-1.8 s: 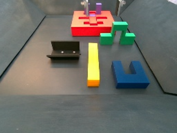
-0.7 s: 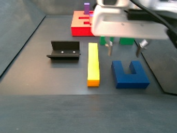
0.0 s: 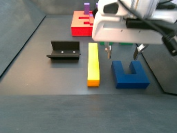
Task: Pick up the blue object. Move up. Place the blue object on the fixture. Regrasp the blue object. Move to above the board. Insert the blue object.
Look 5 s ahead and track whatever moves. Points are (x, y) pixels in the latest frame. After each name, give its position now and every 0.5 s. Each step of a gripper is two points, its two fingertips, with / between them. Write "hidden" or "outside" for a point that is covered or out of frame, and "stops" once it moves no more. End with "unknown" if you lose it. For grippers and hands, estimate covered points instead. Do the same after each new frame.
blue U-shaped block: (130, 76) (130, 76) (130, 76) (130, 76) (130, 76) (130, 76) (130, 75) (131, 75) (131, 74) (133, 71) (135, 68)
gripper: (109, 57)/(133, 59) (108, 63)/(131, 64) (106, 63)/(128, 63) (102, 65)/(124, 66) (102, 65)/(124, 66) (103, 66)/(125, 66) (109, 66)/(119, 66) (108, 65)/(118, 65) (111, 64)/(121, 64) (112, 62)/(122, 62) (114, 54)/(125, 54)

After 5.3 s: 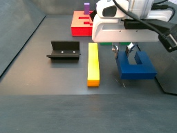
blue U-shaped block: (136, 66) (135, 67) (129, 56) (116, 38) (101, 27) (91, 27) (83, 29) (74, 34) (69, 37) (65, 39) (63, 39)
gripper: (114, 56)/(125, 56) (115, 58)/(125, 58) (109, 47)/(120, 48) (92, 23)/(103, 23) (82, 16)/(93, 16) (72, 15)/(83, 15) (66, 17)/(77, 18) (59, 23)/(69, 23) (51, 28)/(60, 29) (48, 26)/(58, 28) (48, 27)/(58, 29)

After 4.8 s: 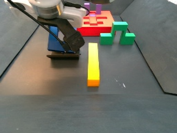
blue U-shaped block: (63, 40) (63, 39) (63, 42) (64, 43) stops
gripper: (48, 27)/(58, 29) (49, 27)/(59, 28) (50, 31)/(59, 33) (47, 31)/(63, 33) (35, 26)/(57, 30) (30, 27)/(52, 30) (29, 29)/(51, 30) (37, 29)/(59, 29) (41, 25)/(64, 26) (42, 22)/(64, 24) (41, 26)/(62, 28)

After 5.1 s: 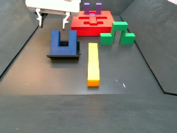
blue U-shaped block: (64, 44) (64, 44) (64, 44) (63, 43) (59, 42) (60, 42) (60, 39) (59, 28) hidden hidden hidden
gripper: (41, 27)/(62, 29) (42, 33)/(63, 36) (42, 36)/(62, 38) (42, 37)/(62, 39) (47, 36)/(56, 37) (47, 36)/(56, 37) (48, 36)/(58, 37) (43, 15)/(54, 16) outside outside outside

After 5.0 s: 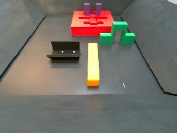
blue U-shaped block: hidden hidden hidden (89, 0) (90, 1) (91, 7) (92, 11) (92, 13) (92, 13) (93, 14) (94, 16)
gripper: outside outside outside outside outside (78, 1)/(86, 1) (79, 6)/(87, 6) (79, 7)/(87, 8) (79, 7)/(87, 7) (81, 8)/(88, 8) (83, 9)/(90, 9)

